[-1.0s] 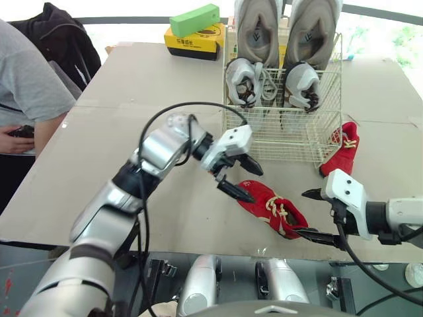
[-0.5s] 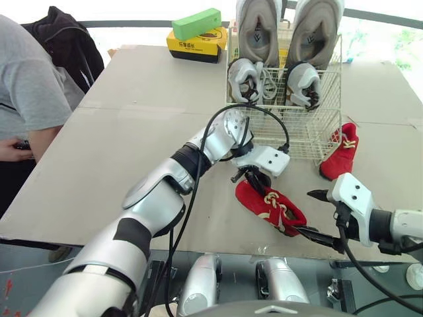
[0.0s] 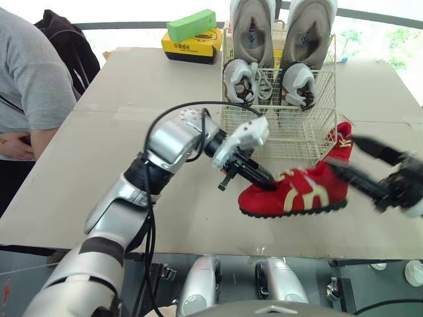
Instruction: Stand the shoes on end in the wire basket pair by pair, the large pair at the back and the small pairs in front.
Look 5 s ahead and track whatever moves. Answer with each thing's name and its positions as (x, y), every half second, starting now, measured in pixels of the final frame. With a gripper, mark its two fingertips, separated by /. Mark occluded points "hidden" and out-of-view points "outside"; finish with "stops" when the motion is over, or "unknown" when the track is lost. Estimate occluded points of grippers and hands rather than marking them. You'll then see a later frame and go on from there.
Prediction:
small red shoe: (295, 192) (287, 124) (279, 56) (256, 64) (245, 79) (246, 79) (250, 96) (253, 106) (256, 115) (259, 123) (247, 120)
left gripper: (276, 188)/(274, 182) (267, 134)/(265, 129) (259, 79)/(255, 77) (243, 89)/(239, 87) (235, 101)/(231, 100) (236, 100)/(232, 98) (241, 114)/(235, 110) (253, 121)/(240, 110) (265, 128)/(245, 110) (269, 128)/(254, 115) (245, 113)/(241, 109)
right gripper: (325, 162)/(348, 137) (304, 128)/(327, 115) (282, 95)/(305, 94) (296, 126)/(323, 109) (303, 156)/(328, 123) (298, 164)/(318, 129) (291, 163)/(309, 130) (291, 171)/(309, 138) (291, 178)/(309, 145) (290, 180)/(309, 147) (286, 177)/(306, 143)

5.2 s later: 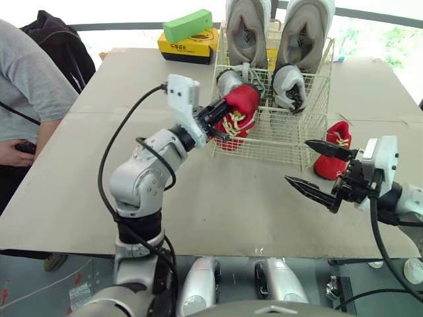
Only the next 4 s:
small red shoe: (238, 116) (229, 119) (228, 125) (228, 124) (227, 124) (228, 124) (227, 124) stops
small red shoe: (333, 151) (334, 151) (333, 152) (332, 151) (335, 152) (354, 142) (370, 115) (314, 98) (291, 132)
left gripper: (232, 106)/(228, 101) (221, 110)/(215, 106) (218, 122)/(207, 119) (228, 141)/(210, 131) (244, 180)/(233, 152) (250, 193)/(240, 161) (249, 182)/(238, 155) (236, 180)/(227, 156) (238, 180)/(226, 155)
right gripper: (284, 176)/(305, 142) (282, 177)/(301, 142) (284, 176)/(302, 142) (306, 161)/(329, 136) (337, 143)/(356, 134) (357, 136)/(362, 133) (383, 113)/(388, 108) (323, 101)/(337, 95) (295, 141)/(305, 133)

